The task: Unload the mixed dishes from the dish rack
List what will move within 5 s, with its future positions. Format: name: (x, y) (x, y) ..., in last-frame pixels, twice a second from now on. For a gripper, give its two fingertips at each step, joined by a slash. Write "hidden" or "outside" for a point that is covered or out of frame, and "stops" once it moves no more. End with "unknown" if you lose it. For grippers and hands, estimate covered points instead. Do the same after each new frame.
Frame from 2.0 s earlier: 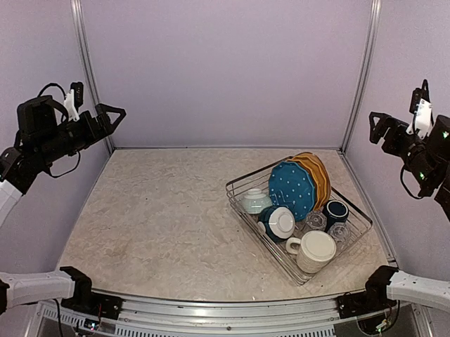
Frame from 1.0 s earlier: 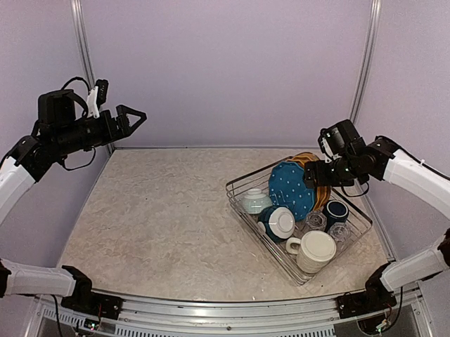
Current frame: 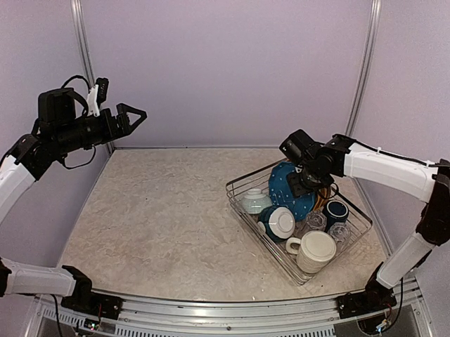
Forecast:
blue polka dot plate: (292, 191) (292, 191) (291, 190) (290, 188) (288, 187) (289, 183) (293, 175) (289, 156) (257, 154) (226, 155) (218, 156)
robot's left gripper: (125, 123)/(145, 115) (127, 124)/(147, 116) (128, 125)/(148, 117) (130, 127)/(150, 118) (135, 130)/(155, 121) (135, 130)/(155, 121) (135, 130)/(155, 121) (146, 136)/(164, 126) (181, 156)/(191, 139) (191, 163)/(198, 149) (194, 160)/(197, 155)
robot's right gripper: (294, 188)/(312, 182) (297, 188)/(312, 182) (300, 186)/(312, 180) (298, 179)/(307, 175) (296, 177)/(303, 173) (299, 171)/(302, 170) (305, 164)/(308, 163) (312, 148)/(315, 147) (279, 148)/(282, 148) (252, 155)/(254, 157) (244, 154)/(246, 156)

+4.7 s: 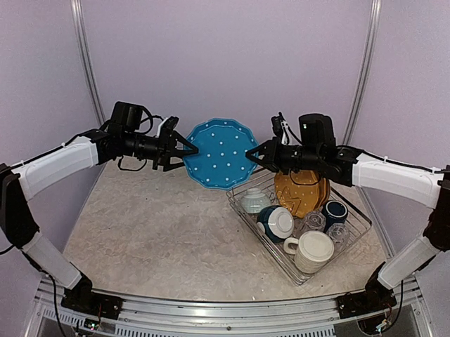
blue polka dot plate: (220, 154) (216, 157) (196, 166) (162, 187) (158, 180) (157, 173) stops
robot's left gripper: (192, 161)/(198, 151) (194, 162)/(197, 158) (177, 171)/(180, 167) (142, 199)/(145, 195) (139, 193)/(142, 189) (142, 181)/(144, 177) (134, 194)/(144, 179) (123, 188)/(136, 167) (146, 122)/(164, 105) (153, 124)/(172, 120) (148, 126)/(169, 121)
robot's right gripper: (247, 155)/(249, 156) (245, 157)/(246, 159) (256, 151)/(276, 158) (282, 159)/(308, 157) (290, 158)/(317, 154) (296, 163)/(324, 159) (297, 178)/(323, 172) (295, 184)/(318, 177) (298, 183)/(321, 176) (299, 185)/(317, 179) (300, 188)/(314, 183)

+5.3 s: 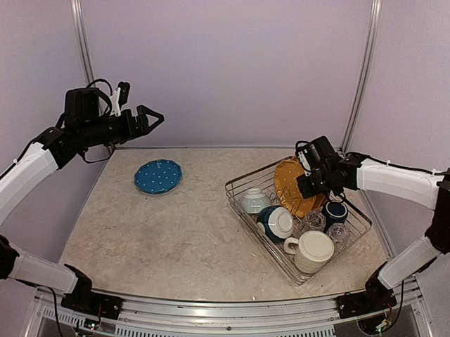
yellow polka dot plate: (295, 188) (300, 185) (300, 167) (280, 155) (250, 156) (233, 157) (224, 157) (191, 154) (162, 160) (155, 163) (155, 167)
robot's left gripper: (143, 126)/(163, 118) (145, 128)/(164, 119) (154, 136)/(171, 125) (178, 149)/(189, 133) (206, 172)/(213, 154) (208, 168)/(212, 161) (204, 167)/(205, 164) (168, 164)/(170, 160) (146, 168)/(148, 164) (140, 171)/(143, 168) (143, 175)/(145, 171)
robot's right gripper: (304, 186)/(309, 183) (307, 181)/(312, 179) (312, 164)/(317, 163) (293, 155)/(297, 156) (257, 162)/(260, 164) (247, 160)/(249, 163) (245, 156)/(256, 166) (260, 159)/(282, 165) (274, 163)/(300, 165) (280, 156)/(306, 158) (288, 156)/(316, 158)

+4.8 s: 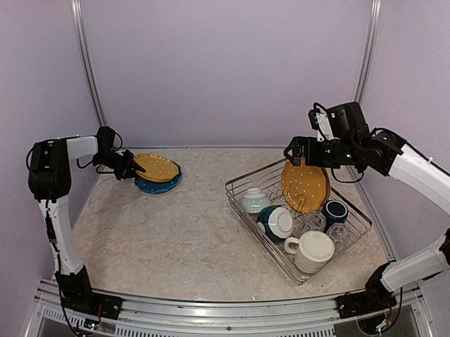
yellow polka dot plate: (305, 183) (305, 183) (305, 183) (305, 183) (305, 183) (305, 183) (305, 184) (301, 186) (300, 186) (301, 180) (302, 171)
robot's left gripper: (142, 175)/(144, 171) (143, 176)/(148, 168) (137, 180)/(149, 166) (133, 172)/(148, 155) (143, 137)/(160, 123) (147, 134)/(164, 122) (147, 135)/(164, 122) (152, 141)/(168, 127) stops
robot's right gripper: (285, 152)/(312, 155) (289, 160)/(317, 163) (291, 162)/(320, 161) (298, 168)/(325, 164) (304, 180)/(324, 175) (303, 181)/(324, 174) (303, 183)/(324, 175) (292, 184)/(311, 178) (297, 183)/(310, 177) (301, 181)/(308, 178) (303, 176)/(308, 174)

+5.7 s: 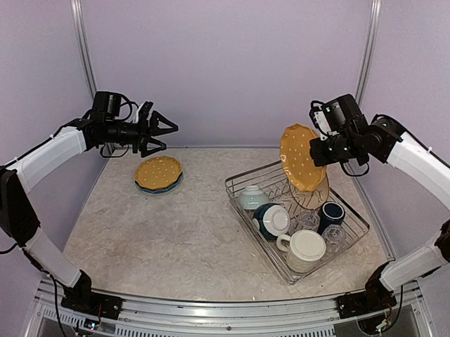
yellow polka dot plate: (303, 157) (258, 144) (229, 140) (216, 142) (203, 144) (170, 148) (158, 160) (154, 164) (156, 166) stops
robot's left gripper: (166, 146)/(177, 129) (196, 161)/(202, 141) (200, 159)/(203, 148) (195, 153)/(196, 147) (186, 156)/(187, 153) (149, 155)/(150, 151) (138, 168)/(140, 165) (139, 172)/(141, 169) (142, 173)/(144, 170) (141, 172)/(145, 165) (141, 180)/(146, 170)
robot's right gripper: (311, 153)/(316, 152) (268, 139)/(272, 141) (240, 144)/(243, 147) (231, 146)/(233, 149) (228, 138)/(238, 151) (265, 126)/(286, 135) (296, 131)/(321, 136) (299, 134)/(324, 139) (300, 134)/(324, 139) (301, 133)/(326, 138) (304, 133)/(328, 139)

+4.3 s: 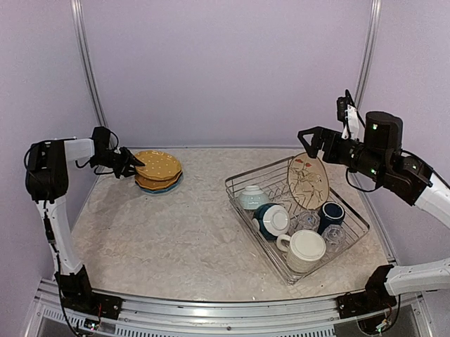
cream plate with bird pattern: (309, 181) (309, 181) (309, 181) (309, 181) (309, 181) (309, 181) (308, 181) (307, 180) (310, 171) (314, 158) (277, 156)
robot's left gripper: (141, 172)/(145, 165) (141, 176)/(146, 167) (139, 180)/(146, 167) (132, 180)/(143, 166) (128, 163)/(142, 145) (143, 140)/(161, 125) (153, 142)/(171, 129) (156, 144)/(174, 132) (160, 150)/(178, 137) (173, 156)/(187, 140) (197, 168)/(205, 149)
robot's right gripper: (300, 134)/(324, 139) (302, 133)/(326, 138) (304, 133)/(328, 139) (305, 135)/(330, 141) (310, 147)/(339, 150) (319, 173)/(341, 171) (315, 180)/(324, 178) (317, 176)/(321, 175) (325, 170)/(329, 169) (331, 159)/(334, 159) (295, 156)/(297, 157)

